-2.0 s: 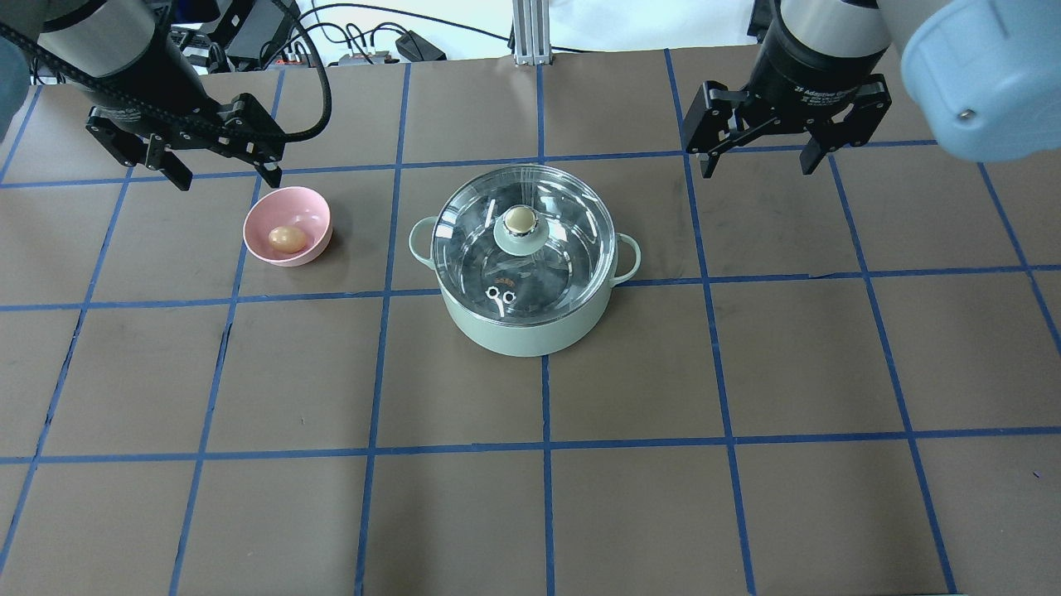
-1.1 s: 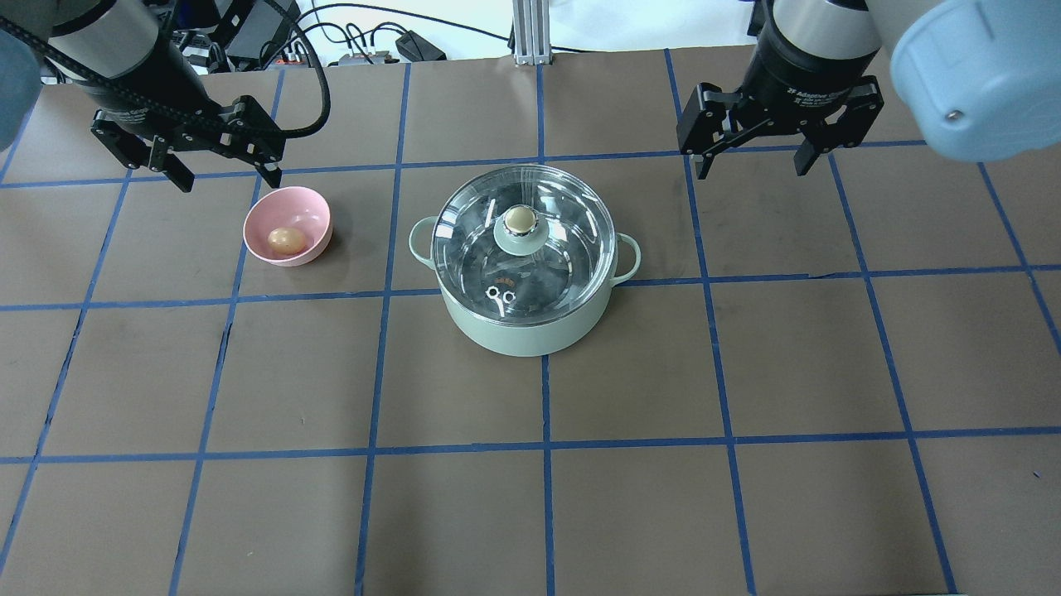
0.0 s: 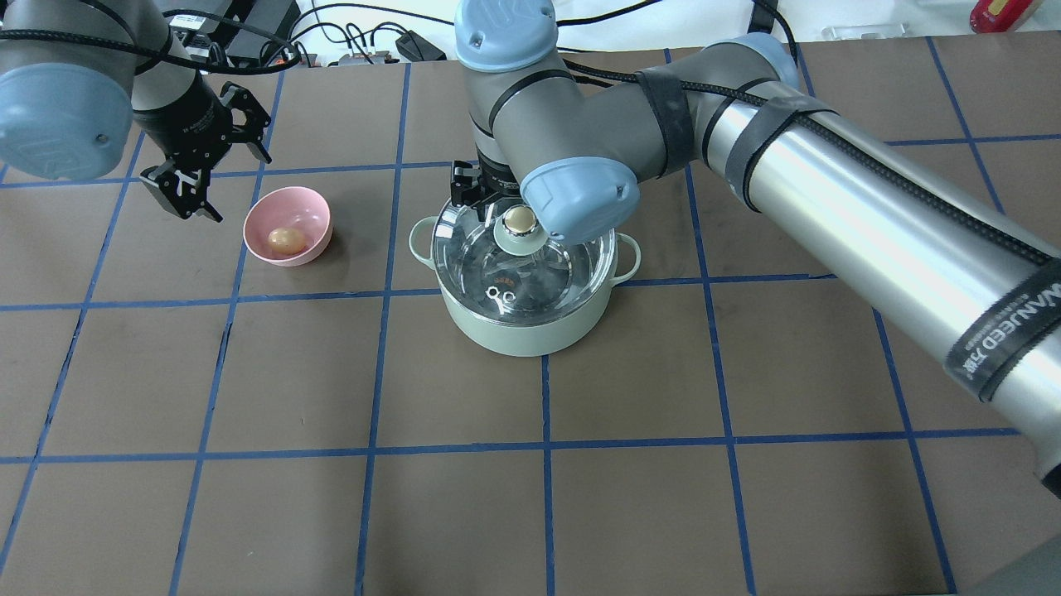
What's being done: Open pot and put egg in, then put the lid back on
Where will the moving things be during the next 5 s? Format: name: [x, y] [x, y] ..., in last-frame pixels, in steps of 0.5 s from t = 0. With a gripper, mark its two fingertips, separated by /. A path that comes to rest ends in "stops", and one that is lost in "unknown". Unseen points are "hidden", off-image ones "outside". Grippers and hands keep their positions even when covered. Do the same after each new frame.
glass pot lid with knob: [524, 243] [524, 243] [523, 239] [571, 230] [686, 221] [756, 214] stops
robot's left gripper: [219, 216]/[263, 163] [250, 237]/[271, 185] [272, 236]/[279, 187] [280, 239]/[284, 193] [278, 242]/[281, 201] [284, 249]/[287, 210] [287, 254]/[290, 216] [290, 258]/[294, 221] [292, 256]/[295, 226] [293, 248]/[295, 226] [288, 240]/[290, 218]
robot's right gripper: [496, 206]/[563, 208] [499, 210]/[558, 212] [511, 211]/[546, 212] [534, 197]/[573, 197] [667, 177]/[714, 180] [737, 173]/[787, 175] stops

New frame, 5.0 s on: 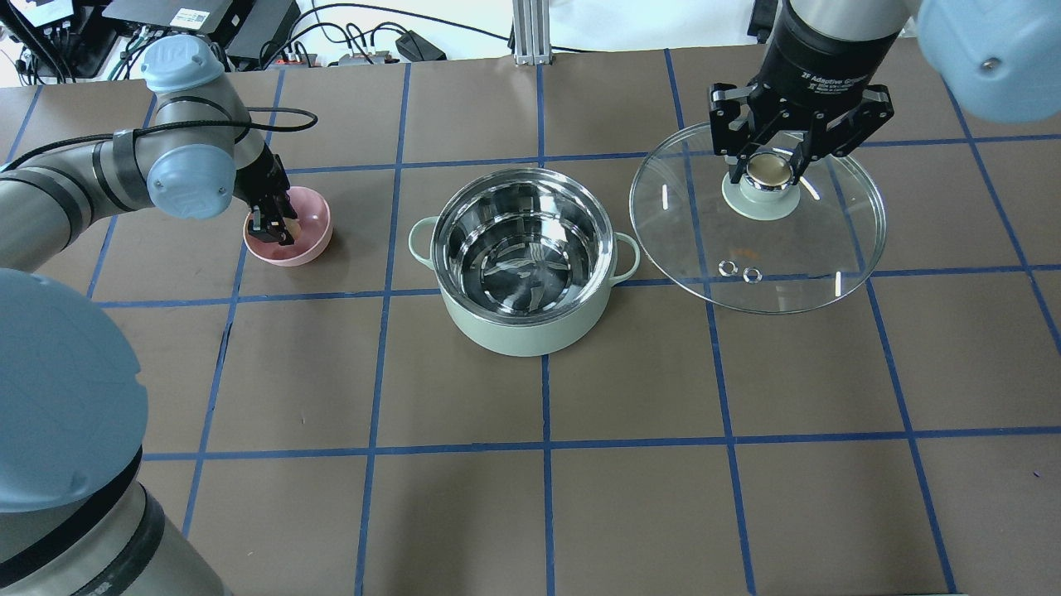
brown egg: [279, 225] [279, 200] [321, 177] [401, 174] [470, 205] [514, 238] [522, 254] [529, 270] stops
robot's left gripper: [289, 242]/[291, 220] [275, 220]/[277, 196] [315, 188]/[316, 160] [412, 189]/[411, 158] [491, 218]/[489, 188] [527, 247]/[526, 218] [528, 270]/[527, 243] [539, 281]/[538, 254] [538, 285]/[537, 258] [536, 283]/[536, 256] [536, 272]/[537, 234]

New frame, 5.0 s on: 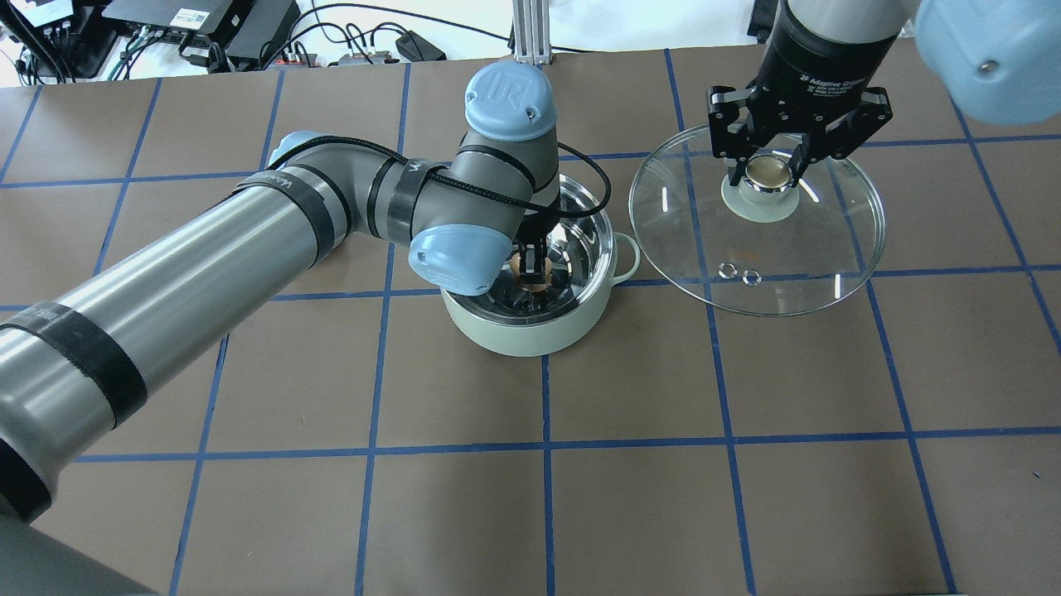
glass pot lid with knob: [758, 220] [754, 218] [731, 206] [652, 194] [567, 209] [533, 231] [526, 239] stops
robot's left gripper: [537, 274]/[537, 237] [492, 240]/[506, 197] [355, 188]/[390, 143] [220, 149]/[292, 114] [225, 150]/[303, 127] [273, 170]/[347, 145] [254, 174]/[331, 171] [243, 183]/[321, 185] stops
robot's right gripper: [738, 178]/[788, 181] [737, 178]/[787, 180] [727, 172]/[776, 175] [653, 151]/[697, 154] [560, 166]/[599, 169] [521, 200]/[557, 202] [516, 209]/[552, 210] stops

